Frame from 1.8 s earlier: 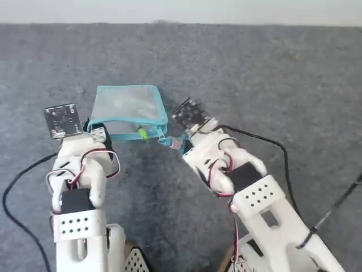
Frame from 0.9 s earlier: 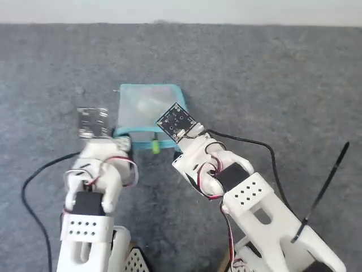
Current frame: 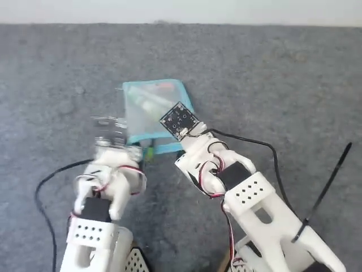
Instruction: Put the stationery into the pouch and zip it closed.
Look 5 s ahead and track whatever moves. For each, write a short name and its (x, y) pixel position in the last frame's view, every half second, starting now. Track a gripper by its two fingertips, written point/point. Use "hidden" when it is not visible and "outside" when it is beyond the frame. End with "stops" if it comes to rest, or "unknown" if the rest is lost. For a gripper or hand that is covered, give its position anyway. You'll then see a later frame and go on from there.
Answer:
blue-edged mesh pouch: (158, 116) (153, 116) (152, 117) (154, 110) (150, 118) (168, 123) (179, 131) (153, 124) stops
green pen: (152, 132) (147, 134) (152, 135) (148, 126) (149, 132) (164, 139) (166, 142) (144, 139) (146, 139) stops
white pen: (154, 98) (152, 98) (152, 99) (153, 94) (152, 101) (168, 106) (191, 118) (161, 108) stops
green and white glue stick: (140, 100) (137, 99) (137, 100) (137, 96) (137, 101) (156, 106) (175, 112) (143, 105) stops
pink eraser: (161, 87) (159, 88) (159, 88) (159, 84) (161, 92) (178, 96) (203, 110) (169, 97) stops
left gripper: (126, 137)/(130, 139) (117, 134)/(122, 136) (115, 131)/(119, 134) (117, 130)/(121, 133) (109, 131)/(114, 133) (136, 137)/(140, 140) (134, 135)/(138, 139) (111, 133)/(115, 136) (114, 133)/(118, 136) (117, 133)/(120, 136) (118, 132)/(121, 136)
right gripper: (180, 151)/(184, 147) (180, 151)/(184, 147) (180, 154)/(184, 150) (184, 133)/(188, 129) (184, 148)/(188, 145) (185, 156)/(190, 150) (173, 182)/(183, 165) (179, 178)/(191, 148) (177, 172)/(191, 140) (175, 166)/(192, 131) (176, 158)/(193, 131)

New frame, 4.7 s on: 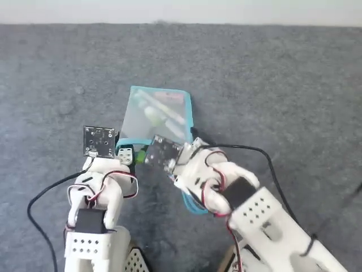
blue-edged mesh pouch: (156, 125) (154, 122) (159, 114) (153, 124) (149, 135) (146, 139) stops
green pen: (148, 139) (147, 140) (154, 128) (141, 140) (131, 158) (127, 166) stops
white pen: (162, 107) (159, 107) (159, 100) (152, 106) (149, 114) (148, 118) stops
green and white glue stick: (145, 105) (143, 106) (145, 103) (137, 107) (132, 114) (131, 117) stops
pink eraser: (170, 97) (167, 97) (169, 94) (160, 94) (156, 97) stops
left gripper: (118, 133)/(122, 136) (117, 132)/(120, 135) (105, 131)/(132, 131) (97, 129)/(127, 129) (93, 129)/(123, 129) (88, 130)/(117, 128) (79, 130)/(107, 126) (72, 130)/(100, 124) stops
right gripper: (174, 163)/(192, 128) (178, 156)/(191, 134) (188, 142)/(193, 137) (188, 142)/(192, 137) (184, 154)/(192, 141) (179, 171)/(188, 152) (173, 188)/(180, 168) (167, 205)/(172, 185) (161, 218)/(163, 200) (160, 219)/(161, 206) (161, 214)/(162, 209)

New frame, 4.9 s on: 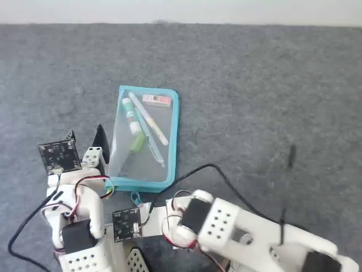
blue-edged mesh pouch: (144, 139) (144, 139) (147, 137) (159, 130) (159, 130) (159, 130) (159, 130) (159, 130) (159, 130) (160, 126) (160, 115)
green pen: (124, 165) (124, 165) (131, 164) (158, 160) (158, 160) (158, 160) (158, 160) (158, 160) (158, 160) (161, 154) (159, 131)
white pen: (149, 118) (149, 118) (149, 117) (152, 110) (152, 110) (152, 110) (152, 110) (152, 110) (152, 110) (152, 107) (154, 103)
green and white glue stick: (132, 117) (132, 117) (133, 117) (136, 116) (136, 116) (136, 116) (136, 116) (136, 116) (136, 116) (136, 114) (139, 110)
pink eraser: (157, 100) (157, 100) (155, 98) (149, 91) (149, 91) (149, 91) (149, 91) (149, 91) (149, 91) (149, 90) hidden
left gripper: (72, 130)/(100, 124) (72, 130)/(100, 124) (72, 130)/(100, 124) (72, 129)/(100, 123) (72, 128)/(99, 122) (72, 129)/(100, 123) (72, 129)/(100, 123) (72, 129)/(100, 123) (73, 129)/(101, 123) (80, 130)/(108, 125) (103, 132)/(130, 132)
right gripper: (157, 220)/(158, 215) (176, 189)/(178, 185) (199, 157)/(203, 154) (234, 135)/(241, 133) (231, 154)/(243, 143) (214, 176)/(217, 150) (214, 177)/(215, 149) (211, 176)/(212, 155) (208, 168)/(210, 161) (206, 152)/(209, 148) (193, 125)/(196, 121)

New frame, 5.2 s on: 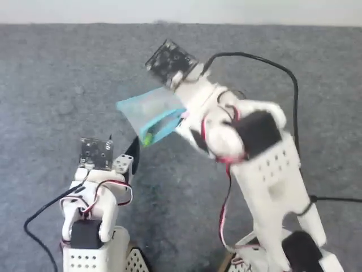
blue-edged mesh pouch: (158, 113) (175, 130) (173, 130) (173, 131) (173, 129) (173, 123) (173, 121) (162, 117) (159, 115) (164, 115) (170, 116)
green pen: (155, 125) (165, 147) (162, 142) (163, 142) (163, 145) (168, 140) (171, 138) (152, 128) (142, 124) (149, 129) (155, 133)
white pen: (154, 103) hidden (170, 113) (170, 113) (169, 111) (170, 105) (169, 105) hidden hidden hidden (170, 99)
green and white glue stick: (140, 109) hidden (156, 113) (156, 114) (154, 110) (155, 108) (154, 107) hidden hidden hidden (154, 97)
pink eraser: hidden hidden hidden hidden hidden (171, 94) (171, 94) hidden hidden hidden (174, 83)
left gripper: (111, 134)/(138, 135) (121, 132)/(150, 132) (109, 130)/(143, 134) (122, 133)/(157, 145) (129, 135)/(161, 149) (123, 141)/(154, 156) (135, 142)/(164, 160) (120, 133)/(153, 141) (110, 128)/(144, 131) (117, 131)/(149, 138) (124, 133)/(154, 144)
right gripper: (185, 120)/(188, 116) (177, 146)/(180, 142) (182, 138)/(186, 134) (183, 139)/(187, 135) (183, 139)/(187, 135) (194, 133)/(197, 129) (191, 134)/(195, 130) (179, 142)/(182, 138) (175, 147)/(178, 143) (179, 148)/(182, 144) (184, 150)/(187, 146)

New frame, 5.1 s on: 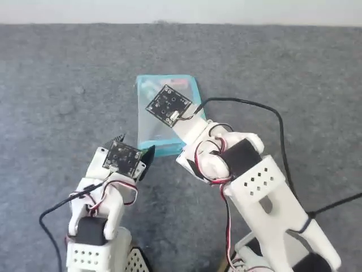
blue-edged mesh pouch: (171, 116) (175, 124) (176, 127) (176, 127) (171, 128) (168, 128) (168, 128) (168, 128) (170, 122) (175, 107) (179, 74)
green pen: (156, 134) (161, 146) (163, 151) (163, 151) (156, 152) (151, 152) (151, 152) (151, 153) (157, 146) (168, 128) (171, 79)
white pen: (170, 99) (172, 103) (173, 105) (173, 105) (170, 106) (169, 107) (169, 107) (169, 107) (169, 102) (169, 91) (174, 73)
green and white glue stick: (154, 97) (155, 103) (156, 105) (156, 105) (153, 105) (152, 105) (152, 105) (152, 105) (152, 102) (152, 94) (155, 80)
pink eraser: (174, 83) (175, 85) (175, 86) (175, 86) (175, 87) (175, 88) (175, 88) (175, 88) (173, 85) (168, 75) hidden
left gripper: (125, 134)/(155, 145) (120, 133)/(131, 137) (87, 125)/(90, 125) (96, 125)/(99, 126) (92, 127)/(95, 128) (86, 128)/(90, 128) stops
right gripper: (184, 150)/(188, 146) (189, 163)/(193, 159) (191, 171)/(204, 156) (209, 131)/(218, 125) (202, 117)/(206, 115) (193, 126)/(198, 124) (194, 133)/(200, 132) (194, 152)/(202, 146) (191, 164)/(201, 154) (203, 125)/(208, 121) (212, 78)/(217, 76)

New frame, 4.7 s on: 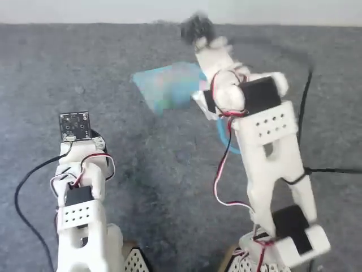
blue-edged mesh pouch: (175, 86) (181, 65) (199, 100) (198, 92) (197, 109) (196, 125) (196, 132) (196, 132) (196, 132) (196, 132) (183, 103)
green pen: (166, 97) (174, 67) (188, 101) (192, 95) (191, 109) (190, 122) (190, 128) (190, 128) (190, 128) (190, 128) (177, 99)
white pen: (171, 80) (175, 68) (195, 94) (195, 86) (194, 97) (192, 108) (192, 112) (192, 112) (192, 112) (192, 112) (179, 85)
green and white glue stick: (152, 85) (157, 77) (181, 95) (179, 91) (173, 100) (168, 109) (166, 113) (166, 113) (166, 113) (166, 113) (154, 88)
pink eraser: hidden hidden hidden hidden hidden hidden (188, 92) (188, 92) (188, 92) (188, 92) (175, 68)
left gripper: (85, 128)/(89, 129) (85, 128)/(89, 129) (85, 128)/(89, 129) (88, 128)/(92, 129) (89, 128)/(93, 128) (91, 127)/(95, 128) (91, 127)/(95, 128) (91, 127)/(95, 128) (91, 127)/(95, 128) (92, 127)/(96, 128) (95, 126)/(99, 127)
right gripper: (205, 92)/(209, 89) (217, 69)/(222, 67) (225, 88)/(229, 86) (218, 94)/(222, 92) (203, 109)/(212, 100) (188, 125)/(202, 107) (199, 149)/(216, 132) (227, 175)/(240, 161) (226, 174)/(239, 159) (216, 176)/(224, 167) (205, 140)/(210, 134)

